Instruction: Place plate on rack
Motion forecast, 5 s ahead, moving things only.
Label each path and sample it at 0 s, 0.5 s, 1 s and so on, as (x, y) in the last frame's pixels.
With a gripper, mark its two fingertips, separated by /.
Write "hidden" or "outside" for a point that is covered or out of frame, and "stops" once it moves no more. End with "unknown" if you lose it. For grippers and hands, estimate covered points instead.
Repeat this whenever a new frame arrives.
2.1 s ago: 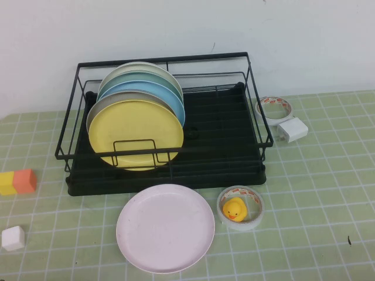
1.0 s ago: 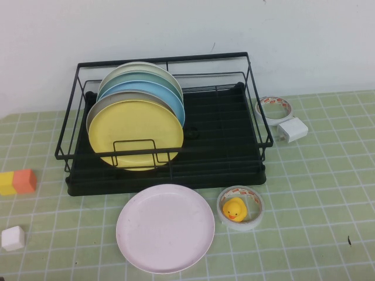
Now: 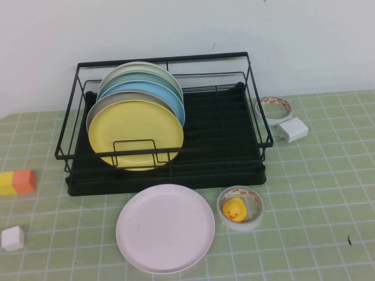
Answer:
pink plate: (165, 228) (165, 228) (165, 228) (165, 228) (165, 228) (164, 228) (159, 231) (144, 235) (122, 216) (105, 216) (79, 180)
robot's left gripper: outside outside (1, 222)/(1, 222) (7, 221)/(7, 221) (7, 221)/(7, 221) (7, 221)/(7, 221) (13, 223)/(13, 223) (49, 252)/(68, 233) (49, 245)/(68, 229) (65, 232)/(71, 231) (32, 173)/(42, 180)
robot's right gripper: outside outside outside (287, 216)/(287, 216) (207, 218)/(210, 218) (200, 237)/(216, 237) (204, 238)/(207, 238) (198, 205)/(199, 205) (180, 186)/(180, 186) (161, 177)/(164, 172) (194, 117)/(204, 103)

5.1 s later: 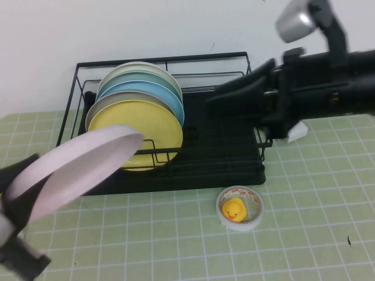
pink plate: (74, 170) (117, 119) (134, 126) (131, 137) (128, 149) stops
robot's left gripper: (37, 164)/(46, 172) (98, 102)/(103, 110) (124, 110)/(127, 117) (136, 118)/(144, 141) (88, 55)/(105, 73) outside (91, 172)/(91, 172) (47, 231)/(47, 231) (27, 226)/(27, 226) outside outside
robot's right gripper: (213, 108)/(220, 98) (271, 169)/(272, 169) (285, 173)/(285, 173) (287, 178)/(287, 177) (328, 185)/(328, 185) outside outside outside outside stops

